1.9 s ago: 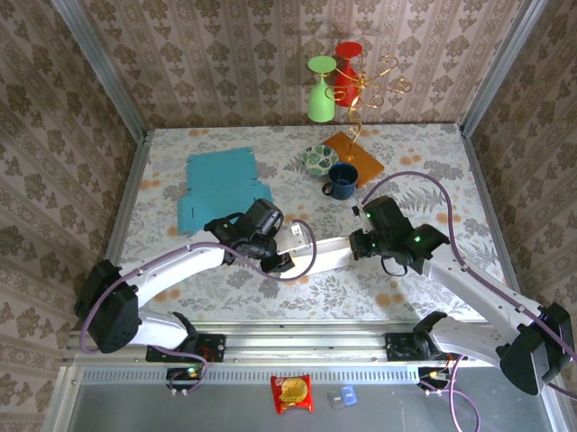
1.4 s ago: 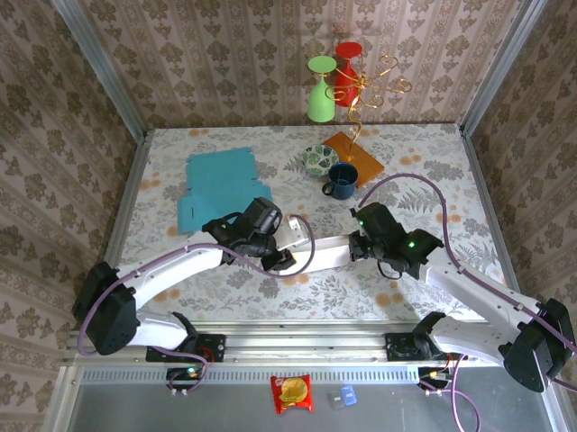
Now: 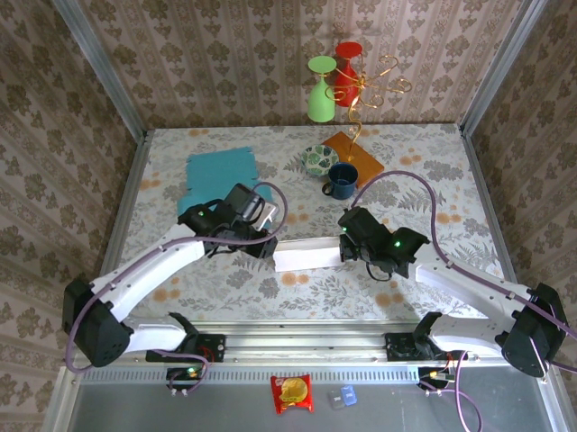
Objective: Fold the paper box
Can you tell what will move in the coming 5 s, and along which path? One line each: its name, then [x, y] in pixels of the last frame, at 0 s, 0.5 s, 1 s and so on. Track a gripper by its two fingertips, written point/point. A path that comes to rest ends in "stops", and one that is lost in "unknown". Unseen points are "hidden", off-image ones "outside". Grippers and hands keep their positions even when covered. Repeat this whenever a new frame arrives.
robot's left gripper: [262, 242]/[272, 246] [264, 242]/[271, 245] [269, 241]/[270, 241] [271, 242]/[272, 242] [272, 243]/[273, 243] [272, 243]/[273, 243] [272, 244]/[273, 244] [272, 247]/[273, 247] stops
robot's right gripper: [349, 241]/[349, 241] [348, 241]/[349, 241] [348, 241]/[349, 241] [349, 241]/[349, 241] [349, 241]/[350, 241] [349, 240]/[349, 240] [349, 240]/[349, 240] [348, 241]/[349, 241] [347, 246]/[354, 245] [347, 237]/[357, 255] [347, 238]/[349, 253]

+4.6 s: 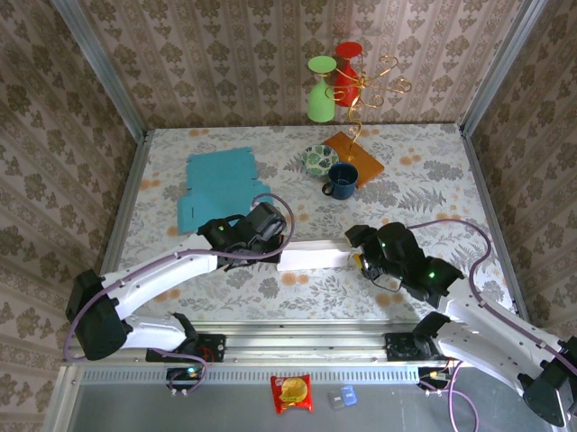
white paper box: [313, 255] [313, 255] [313, 255] [313, 254] [313, 253] [313, 253] [315, 252] [316, 250] [321, 248] [333, 246] [339, 249]
robot's left gripper: [274, 248]/[274, 248] [274, 249]/[275, 249] [265, 248]/[276, 247] [265, 253]/[273, 246] [267, 249]/[274, 241] [275, 250]/[278, 245] [278, 247]/[278, 247] [286, 246]/[287, 245] [302, 247]/[302, 246] [308, 256]/[309, 256] [300, 259]/[311, 255]
robot's right gripper: [347, 235]/[354, 255] [347, 238]/[349, 250] [347, 240]/[349, 249] [348, 241]/[349, 249] [348, 242]/[349, 249] [348, 242]/[349, 248] [350, 243]/[350, 247] [330, 232]/[337, 252] [330, 227]/[336, 248] [346, 241]/[350, 262] [357, 258]/[363, 279]

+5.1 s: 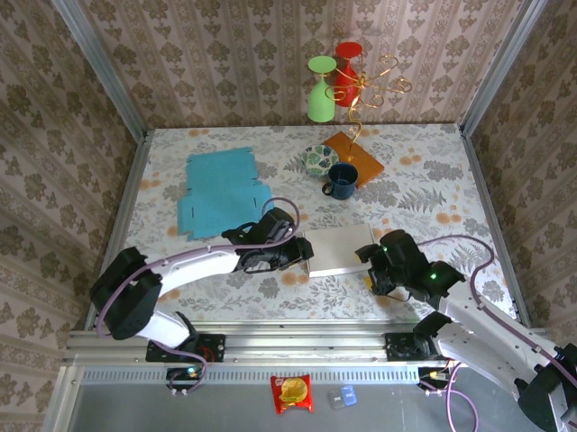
white paper box: [340, 250] [347, 242] [368, 237] [388, 232] [398, 230] stops
blue paper box with white inside: [224, 192] [224, 192] [224, 192] [224, 192] [224, 192] [224, 192] [224, 191] [226, 187] [228, 180] [240, 183] [245, 186]
robot's left gripper: [300, 259]/[311, 254] [316, 258]/[321, 255] [352, 245]/[356, 243] [357, 244]/[365, 241] [264, 241]/[270, 233] [205, 255]/[206, 242] [210, 240]/[211, 228] [212, 227]/[212, 226] [212, 210]/[212, 209] [231, 208]/[231, 207] [232, 204]/[232, 204]
robot's right gripper: [358, 257]/[365, 277] [357, 249]/[368, 266] [374, 243]/[384, 260] [376, 242]/[387, 258] [362, 230]/[373, 244] [349, 224]/[360, 237] [348, 223]/[358, 236] [348, 222]/[358, 236] [330, 225]/[338, 239] [269, 205]/[273, 221] [257, 204]/[260, 214]

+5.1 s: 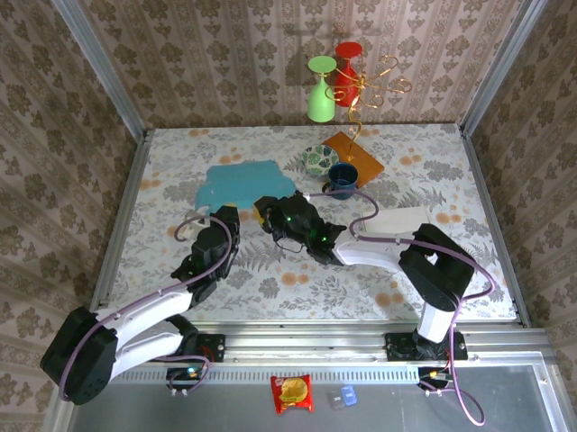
blue paper box with white inside: [245, 186] [252, 184] [257, 201] [303, 219] [317, 246] [309, 249] [312, 249] [316, 250] stops
robot's left gripper: [232, 205]/[232, 204] [224, 216]/[224, 201] [162, 227]/[173, 210] [190, 208]/[203, 197] [205, 231]/[217, 221] [214, 238]/[224, 233] [223, 240]/[231, 237] [242, 239]/[250, 240] [258, 244]/[266, 247] [268, 241]/[275, 246] [271, 241]/[278, 245]
robot's right gripper: [255, 203]/[257, 209] [258, 198]/[258, 199] [272, 181]/[272, 181] [308, 189]/[308, 190] [309, 205]/[309, 205] [302, 204]/[302, 204] [308, 210]/[308, 210] stops

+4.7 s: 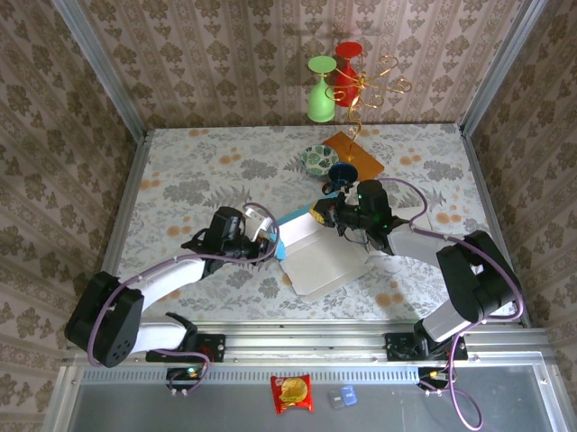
blue paper box with white inside: [318, 250] [320, 253] [318, 252] [316, 251] [316, 252] [315, 253] [313, 252] [311, 251] [308, 247] [306, 241] [304, 231]
robot's left gripper: [270, 242]/[276, 246] [273, 240]/[279, 244] [270, 240]/[277, 243] [267, 241]/[275, 242] [271, 240]/[274, 240] [270, 239]/[273, 239] [269, 237]/[270, 237] [270, 234]/[272, 234] [269, 232]/[270, 232] [263, 225]/[264, 225] [260, 214]/[261, 214]
robot's right gripper: [309, 209]/[310, 210] [310, 215]/[310, 215] [308, 215]/[308, 216] [308, 217]/[308, 217] [309, 215]/[309, 216] [307, 215]/[307, 215] [308, 215]/[308, 215] [308, 215]/[308, 215] [308, 213]/[308, 215] [316, 187]/[325, 202] [359, 186]/[368, 193]

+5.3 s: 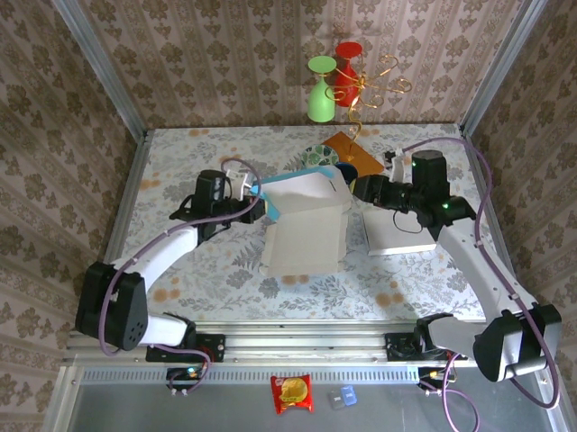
blue paper box with white inside: [304, 222] [304, 229] [304, 230] [303, 230] [301, 231] [305, 226] [304, 223] [310, 222] [317, 222] [319, 224] [311, 233]
robot's left gripper: [267, 205]/[267, 206] [273, 214]/[274, 214] [275, 215]/[275, 215] [275, 216]/[276, 216] [275, 216]/[276, 216] [276, 216]/[276, 216] [274, 216]/[275, 216] [275, 220]/[275, 220] [279, 223]/[280, 223] stops
robot's right gripper: [351, 186]/[360, 189] [343, 189]/[351, 188] [337, 196]/[346, 193] [334, 199]/[346, 194] [331, 200]/[343, 194] [332, 196]/[343, 191] [326, 189]/[334, 186] [333, 192]/[340, 188] [345, 190]/[346, 190] [349, 192]/[349, 192] [344, 196]/[344, 196]

